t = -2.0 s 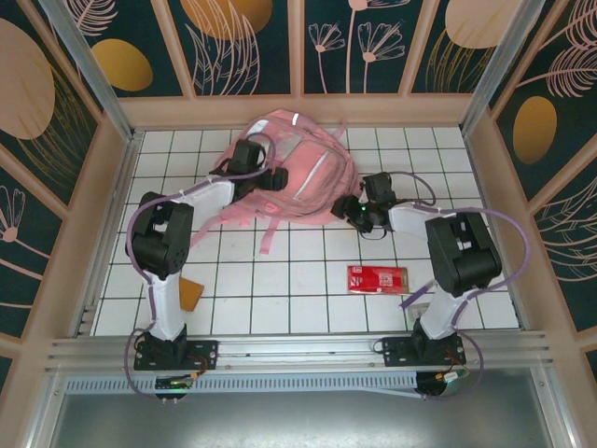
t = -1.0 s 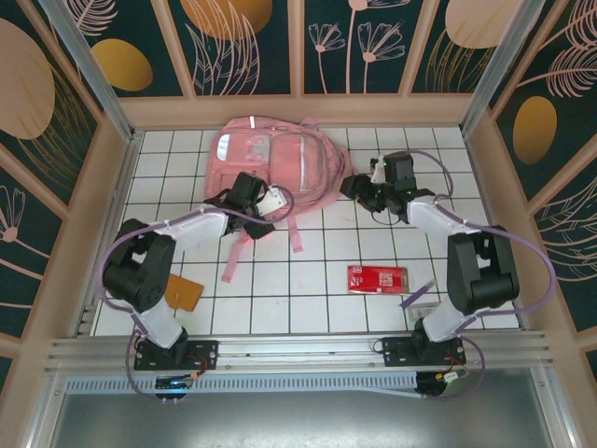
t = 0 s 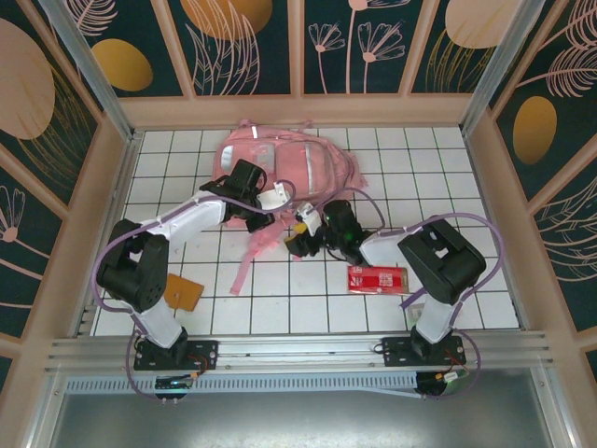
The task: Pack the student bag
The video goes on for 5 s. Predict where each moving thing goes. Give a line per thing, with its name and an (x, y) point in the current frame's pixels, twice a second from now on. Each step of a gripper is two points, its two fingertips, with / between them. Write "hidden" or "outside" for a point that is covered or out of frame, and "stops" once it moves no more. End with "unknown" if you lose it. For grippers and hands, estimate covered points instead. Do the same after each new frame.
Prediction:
pink backpack: (285, 173) (287, 173) (288, 174) (289, 175) (289, 178) (308, 174) (302, 177) (297, 181) (293, 182) (289, 179) (286, 177)
robot's left gripper: (272, 217)/(272, 217) (276, 218)/(276, 218) (275, 217)/(275, 217) (279, 216)/(279, 216) (273, 223)/(273, 223) (243, 181)/(253, 193) (232, 194)/(249, 192) (244, 217)/(244, 216) (233, 193)/(233, 193) (220, 180)/(234, 176) (233, 215)/(249, 203)
robot's right gripper: (285, 241)/(294, 230) (287, 218)/(292, 213) (285, 223)/(290, 218) (293, 216)/(293, 216) (318, 226)/(318, 226) (321, 232)/(321, 232) (276, 235)/(276, 235) (267, 242)/(268, 242) (304, 235)/(305, 235) (305, 238)/(312, 235) (271, 209)/(284, 208)

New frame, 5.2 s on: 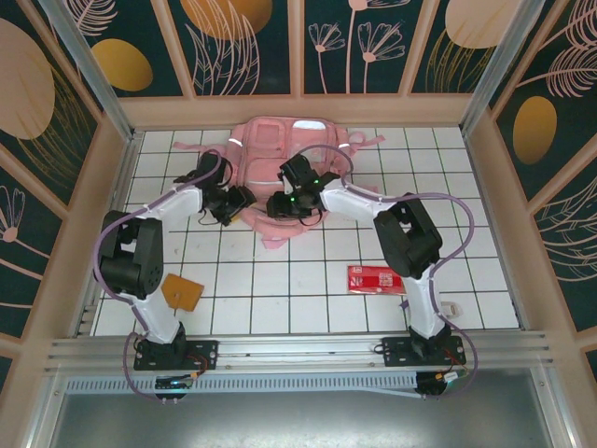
robot's left gripper: (238, 216)/(252, 205) (245, 219)/(250, 215) (247, 218)/(247, 217) (247, 217)/(247, 217) (247, 217)/(247, 217) (242, 217)/(242, 217) (247, 221)/(247, 221) (247, 224)/(247, 224) (247, 225)/(247, 225) (246, 224)/(246, 224) (231, 212)/(231, 212)
robot's right gripper: (271, 213)/(284, 213) (272, 218)/(278, 218) (268, 215)/(275, 216) (267, 216)/(272, 217) (277, 210)/(277, 210) (306, 209)/(312, 210) (264, 214)/(275, 215) (269, 226)/(277, 226) (271, 227)/(273, 227) (303, 216)/(304, 216) (351, 210)/(351, 210)

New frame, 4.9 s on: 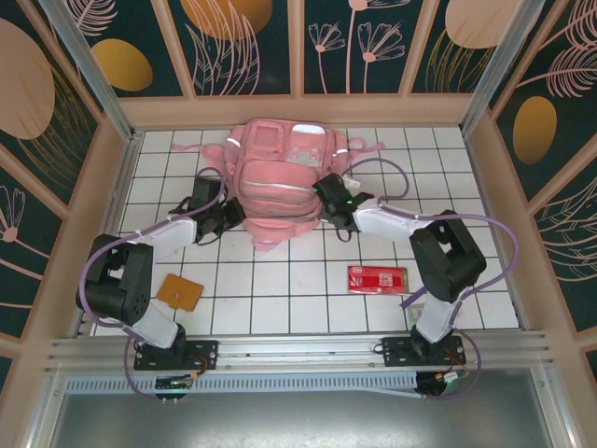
pink backpack: (282, 178) (275, 174) (275, 174) (274, 173) (273, 172) (273, 172) (272, 173) (266, 181) stops
robot's left gripper: (241, 215)/(241, 215) (219, 204)/(231, 199) (239, 218)/(253, 211) (239, 231)/(252, 223) (237, 237)/(249, 229) (232, 239)/(244, 233) (228, 240)/(238, 235) (247, 211)/(260, 205) (248, 237)/(259, 232) (249, 237)/(258, 234) (255, 219)/(270, 217)
robot's right gripper: (337, 211)/(337, 212) (325, 206)/(331, 206) (295, 221)/(305, 219) (293, 224)/(294, 223) (302, 218)/(302, 218) (315, 202)/(315, 202) (318, 200)/(318, 200) (291, 224)/(291, 223) (299, 224)/(300, 224) (319, 213)/(320, 213) (328, 200)/(338, 199)

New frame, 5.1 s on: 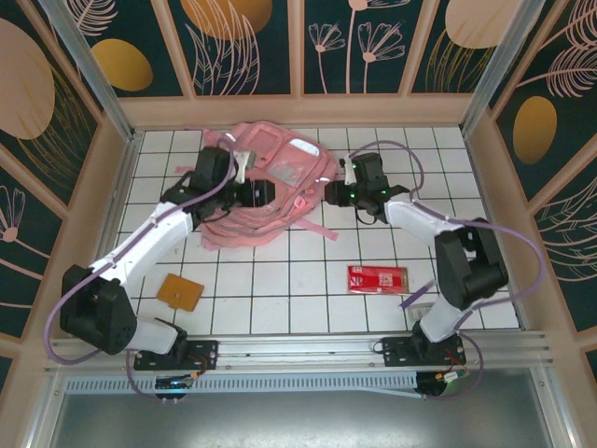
pink backpack: (264, 183) (264, 182) (264, 181) (266, 183) (269, 187) (272, 191) (274, 193) (279, 193) (286, 192) (291, 192) (295, 193)
robot's left gripper: (257, 192)/(273, 192) (256, 209)/(274, 214) (258, 210)/(272, 214) (268, 197)/(269, 197) (274, 195)/(275, 195) (280, 201)/(280, 201) (283, 200)/(283, 200) (285, 200)/(285, 200) (286, 200)/(286, 200) stops
robot's right gripper: (328, 192)/(339, 192) (357, 181)/(390, 187) (355, 217)/(385, 226) (332, 227)/(357, 222) (324, 204)/(334, 191) (325, 198)/(329, 184) (325, 198)/(327, 190) (325, 200)/(325, 200) (327, 209)/(327, 209) (332, 218)/(332, 217) (329, 221)/(329, 221)

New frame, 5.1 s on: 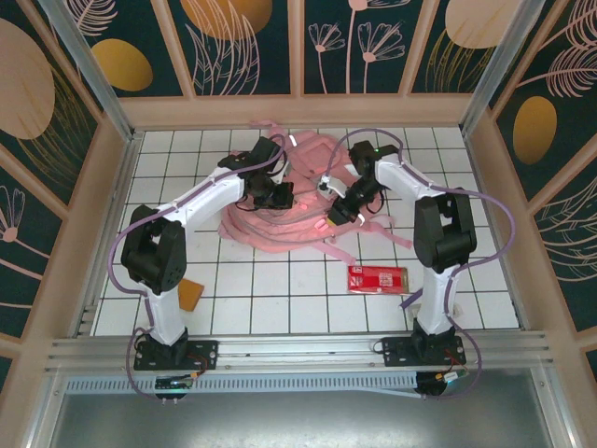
robot's left gripper: (287, 204)/(287, 204) (290, 200)/(290, 200) (292, 195)/(292, 195) (294, 195)/(294, 195) (294, 195)/(295, 195) (295, 196)/(295, 196) (290, 200)/(290, 200) (300, 198)/(300, 198) (300, 198)/(300, 198) (301, 200)/(301, 200) (288, 200)/(301, 199)
robot's right gripper: (328, 224)/(328, 223) (325, 231)/(326, 230) (333, 213)/(339, 211) (329, 203)/(339, 204) (333, 201)/(333, 201) (314, 213)/(314, 213) (276, 231)/(278, 230) (297, 239)/(301, 229) (322, 212)/(326, 198) (309, 218)/(311, 206) (314, 203)/(314, 202)

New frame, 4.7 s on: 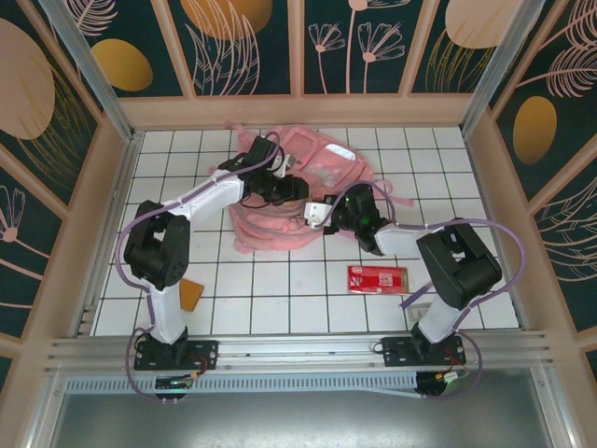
pink backpack: (298, 189) (301, 190) (301, 190) (301, 190) (300, 190) (301, 190) (307, 191) (316, 193) (318, 193) stops
robot's left gripper: (297, 199)/(307, 196) (289, 214)/(301, 213) (289, 221)/(296, 221) (282, 225)/(293, 225) (290, 219)/(290, 219) (270, 226)/(270, 226) (281, 230)/(281, 230) (292, 224)/(292, 224) (252, 217)/(252, 217) (290, 228)/(297, 235) (284, 228)/(290, 239)
robot's right gripper: (309, 207)/(309, 207) (312, 204)/(312, 204) (310, 206)/(311, 205) (308, 206)/(308, 205) (307, 206)/(307, 206) (313, 211)/(313, 211) (314, 215)/(317, 197) (305, 223)/(305, 220) (321, 220)/(321, 220) (321, 223)/(322, 207) (315, 231)/(315, 212)

